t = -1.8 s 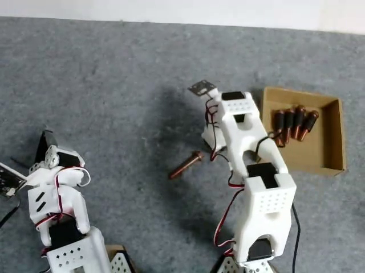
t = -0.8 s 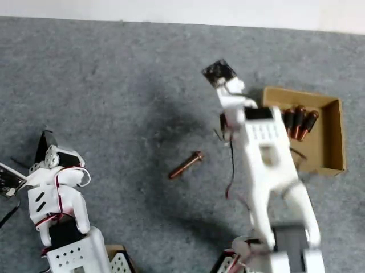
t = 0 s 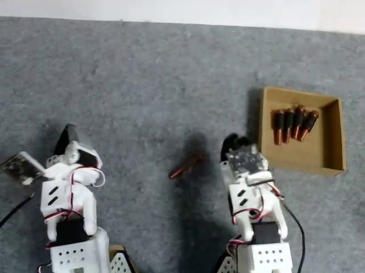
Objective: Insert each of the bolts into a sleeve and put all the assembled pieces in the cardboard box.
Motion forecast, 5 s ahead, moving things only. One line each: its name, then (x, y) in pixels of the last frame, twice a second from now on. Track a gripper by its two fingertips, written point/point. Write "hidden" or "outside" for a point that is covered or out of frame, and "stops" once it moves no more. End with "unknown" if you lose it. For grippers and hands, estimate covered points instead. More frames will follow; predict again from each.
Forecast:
copper-colored bolt: (186, 165) (186, 165) hidden hidden hidden (182, 161) (183, 161) (183, 154) (178, 136) (158, 122) (139, 110)
black sleeve: (234, 142) (241, 141) (243, 141) (245, 140) (245, 140) (245, 140) (245, 140) (243, 140) (235, 142) (226, 145) (218, 148)
left gripper: (68, 125)/(74, 126) (157, 133)/(161, 135) (191, 153)/(202, 161) (188, 160)/(218, 176) (182, 156)/(213, 169) (179, 154)/(206, 166) (180, 157)/(197, 168) (182, 150)/(189, 154) (177, 131)/(185, 134) (155, 120)/(166, 120) (135, 109)/(146, 108)
right gripper: (228, 140)/(242, 138) (234, 139)/(249, 138) (236, 139)/(250, 137) (237, 138)/(252, 137) (238, 138)/(253, 137) (238, 138)/(253, 137) (238, 138)/(253, 137) (235, 139)/(250, 137) (228, 141)/(243, 138) (219, 145)/(233, 141) (208, 155)/(222, 149)

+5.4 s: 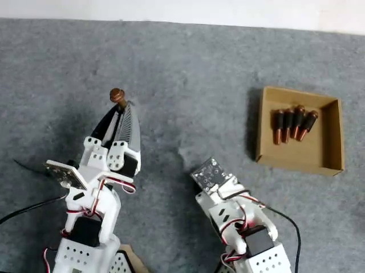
copper-colored bolt: (123, 105) (128, 111) (144, 122) (161, 134) (171, 142) (173, 143) (172, 142) (159, 132) (141, 138) (134, 143) (133, 145)
black sleeve: hidden (195, 161) (188, 163) (182, 164) (181, 165) (183, 163) (190, 156) (190, 155) (193, 154) (196, 153) (197, 152)
left gripper: (119, 105)/(130, 102) (121, 109)/(131, 105) (139, 119)/(148, 116) (156, 129)/(165, 127) (166, 136)/(175, 138) (168, 138)/(177, 138) (167, 139)/(177, 140) (153, 128)/(163, 129) (137, 135)/(146, 134) (130, 139)/(138, 138) (129, 142)/(137, 141)
right gripper: (197, 183)/(208, 175) (189, 161)/(202, 153) (182, 163)/(195, 154) (175, 165)/(187, 155) (175, 166)/(186, 156) (176, 164)/(189, 154) (183, 157)/(197, 148) (184, 157)/(198, 147) (186, 155)/(200, 146) (189, 154)/(204, 145) (190, 154)/(205, 144)

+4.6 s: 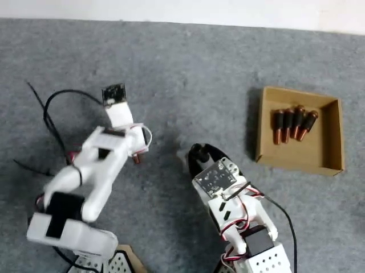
copper-colored bolt: (133, 144) (133, 146) (133, 146) (133, 146) (132, 148) (132, 150) (135, 144) (136, 122) (168, 121) (179, 128) (182, 135)
left gripper: (128, 140)/(136, 139) (129, 142)/(137, 141) (129, 142)/(137, 141) (129, 142)/(137, 141) (128, 144)/(136, 144) (128, 144)/(136, 145) (131, 139)/(139, 139) (131, 115)/(141, 113) (163, 117)/(173, 116) (173, 124)/(183, 124) (175, 131)/(185, 131)
right gripper: (190, 154)/(205, 144) (190, 154)/(205, 144) (190, 154)/(205, 144) (190, 154)/(205, 144) (190, 154)/(205, 144) (190, 154)/(205, 144) (190, 154)/(205, 144) (190, 154)/(205, 144) (189, 154)/(204, 144) (187, 155)/(201, 145) (185, 156)/(198, 147)

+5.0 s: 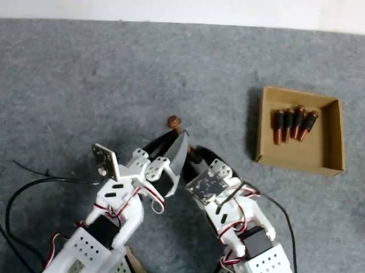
copper-colored bolt: (182, 135) (183, 140) (190, 149) (196, 154) (230, 142) (277, 126) hidden hidden hidden hidden (323, 135)
black sleeve: (192, 155) (193, 155) (194, 155) (197, 154) (230, 142) (277, 126) hidden hidden hidden hidden (323, 143)
left gripper: (175, 131)/(185, 131) (176, 136)/(186, 135) (177, 141)/(199, 147) (152, 135)/(181, 135) (116, 121)/(136, 112) (118, 120)/(123, 121) (117, 121)/(123, 122) (117, 122)/(122, 123) (115, 133)/(120, 134) (113, 147)/(118, 148) (111, 161)/(116, 162)
right gripper: (185, 156)/(198, 147) (186, 156)/(199, 147) (187, 156)/(201, 145) (190, 154)/(205, 143) (224, 140)/(240, 134) (276, 124)/(293, 125) (295, 131)/(310, 132) (313, 137)/(327, 139) (292, 148)/(309, 148) (262, 159)/(281, 157) (231, 171)/(254, 167)

